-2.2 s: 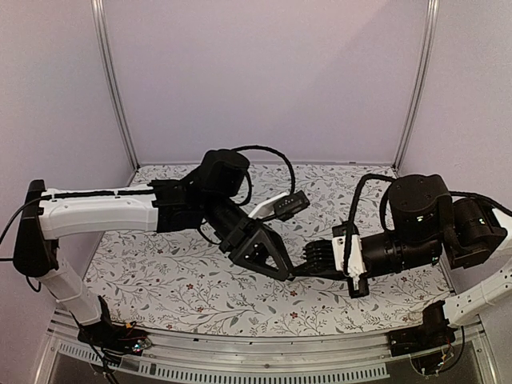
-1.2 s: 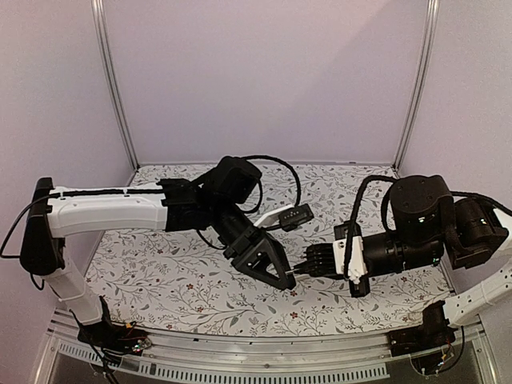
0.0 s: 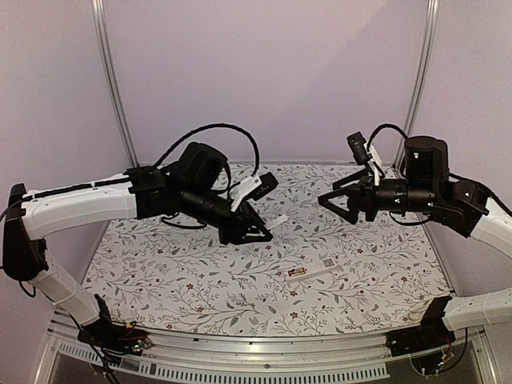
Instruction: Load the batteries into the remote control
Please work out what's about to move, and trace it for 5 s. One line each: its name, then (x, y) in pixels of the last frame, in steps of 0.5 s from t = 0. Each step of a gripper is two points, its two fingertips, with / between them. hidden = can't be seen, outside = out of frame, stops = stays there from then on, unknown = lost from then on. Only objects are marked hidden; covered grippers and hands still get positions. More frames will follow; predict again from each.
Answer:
white battery cover: (275, 222) (273, 232) (277, 239) (277, 238) (277, 234) (278, 223) (278, 212) (277, 210) (268, 229) (270, 246) (271, 260)
robot's left gripper: (269, 233)/(271, 238) (264, 236)/(267, 244) (269, 241)/(271, 250) (268, 239)/(270, 248) (264, 229)/(271, 255) (249, 229)/(259, 236) (273, 220)/(274, 218) (270, 214)/(270, 213) (260, 235)/(260, 235) (265, 261)/(266, 261) (267, 263)/(267, 263)
robot's right gripper: (319, 200)/(333, 187) (296, 213)/(300, 221) (284, 226)/(287, 235) (282, 232)/(285, 239) (282, 237)/(282, 237) (288, 219)/(288, 219) (289, 212)/(289, 212) (292, 207)/(290, 212) (317, 222)/(333, 234) (322, 258)/(345, 264) (315, 258)/(332, 265)

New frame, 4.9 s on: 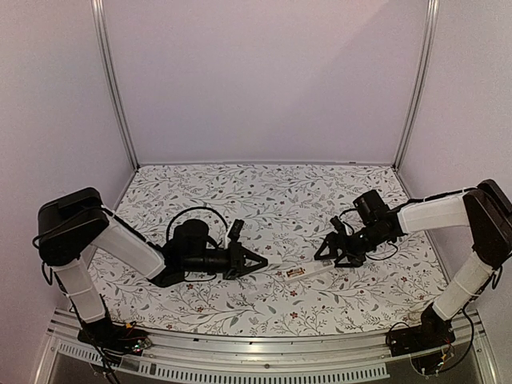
white remote control: (310, 270) (299, 273) (296, 274) (293, 274) stops
white battery cover: (271, 260) (272, 261) (273, 264) (274, 267) (275, 269) (278, 270) stops
robot's left gripper: (267, 263)/(267, 263) (268, 264)/(268, 264) (271, 267)/(271, 267) (272, 269)/(272, 269) (273, 271)/(273, 271) (274, 272)/(274, 272) (278, 271)/(278, 271) stops
robot's right gripper: (316, 258)/(334, 265) (305, 269)/(321, 275) (313, 261)/(332, 261) (303, 264)/(319, 253) (297, 274)/(309, 259) (295, 285)/(304, 272) stops

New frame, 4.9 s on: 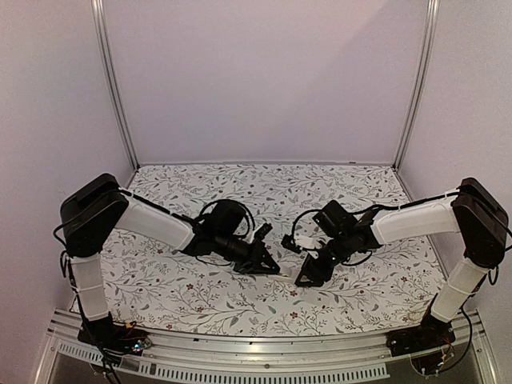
robot's left gripper: (276, 271)/(278, 270) (270, 273)/(277, 271) (266, 273)/(275, 271) (266, 270)/(273, 269) (268, 269)/(273, 269) (268, 270)/(272, 269) (266, 269)/(273, 269) (270, 270)/(276, 270) stops

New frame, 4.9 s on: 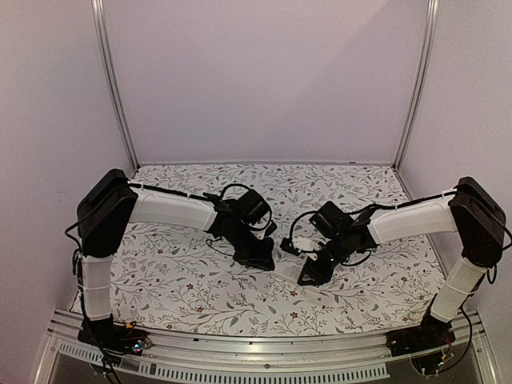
robot's left gripper: (271, 270)/(274, 270) (271, 271)/(276, 272) (271, 270)/(278, 271) (270, 269)/(279, 270) (267, 266)/(276, 269) (266, 265)/(274, 267) (270, 267)/(276, 269) (273, 268)/(277, 269) (271, 269)/(278, 270) (245, 246)/(260, 247) (232, 241)/(259, 242)
robot's right gripper: (299, 283)/(303, 275) (299, 283)/(303, 274) (299, 283)/(303, 274) (299, 283)/(303, 274) (299, 283)/(303, 274) (299, 283)/(303, 274) (299, 283)/(303, 274) (299, 282)/(303, 274) (300, 282)/(303, 274) (297, 282)/(302, 268) (303, 279)/(313, 253)

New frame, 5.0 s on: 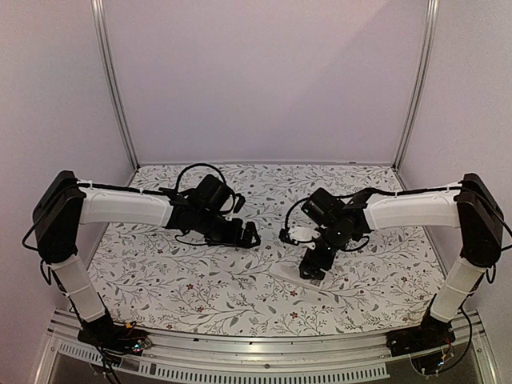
white remote control: (296, 278) (296, 276) (294, 274) (294, 274) (294, 274) (294, 274) (294, 274) (294, 274) (294, 274) (298, 244) (318, 211)
white battery cover: (282, 271) (281, 274) (284, 280) (285, 282) (285, 282) (285, 282) (285, 282) hidden hidden hidden (309, 230)
robot's left gripper: (232, 241)/(259, 242) (228, 240)/(255, 240) (226, 242)/(252, 242) (260, 254)/(285, 267) (269, 267)/(277, 273) (274, 274)/(281, 279) (275, 276)/(285, 283) (278, 270)/(294, 281) (285, 276)/(294, 282) (281, 259)/(290, 264) (312, 218)/(316, 221)
robot's right gripper: (302, 277)/(312, 252) (316, 284)/(327, 255) (317, 268)/(331, 242) (324, 238)/(347, 216) (332, 218)/(358, 204) (330, 225)/(355, 212) (330, 226)/(355, 213) (330, 225)/(354, 218) (335, 218)/(357, 218) (335, 211)/(354, 212) (332, 191)/(333, 190)

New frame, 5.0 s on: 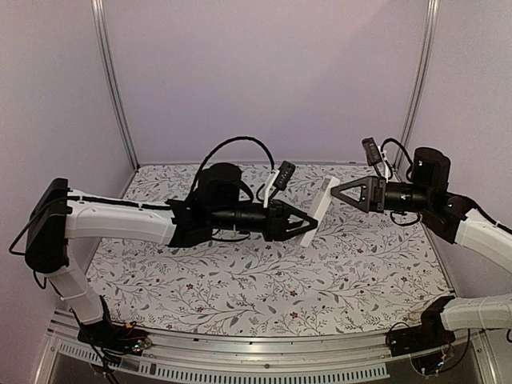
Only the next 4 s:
white remote control: (318, 211) (320, 204) (319, 196) (302, 229) (302, 258) (303, 265) stops
robot's left gripper: (311, 219)/(315, 223) (318, 209)/(319, 212) (300, 211)/(308, 217) (235, 199)/(258, 199) (214, 223)/(243, 226) (209, 224)/(237, 226) (207, 223)/(235, 224) (205, 198)/(234, 196) (179, 195)/(207, 191)
robot's right gripper: (332, 192)/(334, 192) (327, 183)/(325, 182) (319, 178)/(319, 179) (294, 207)/(302, 206) (290, 255)/(299, 248) (291, 259)/(299, 252) (285, 266)/(301, 252) (292, 232)/(319, 222) (344, 223)/(369, 223)

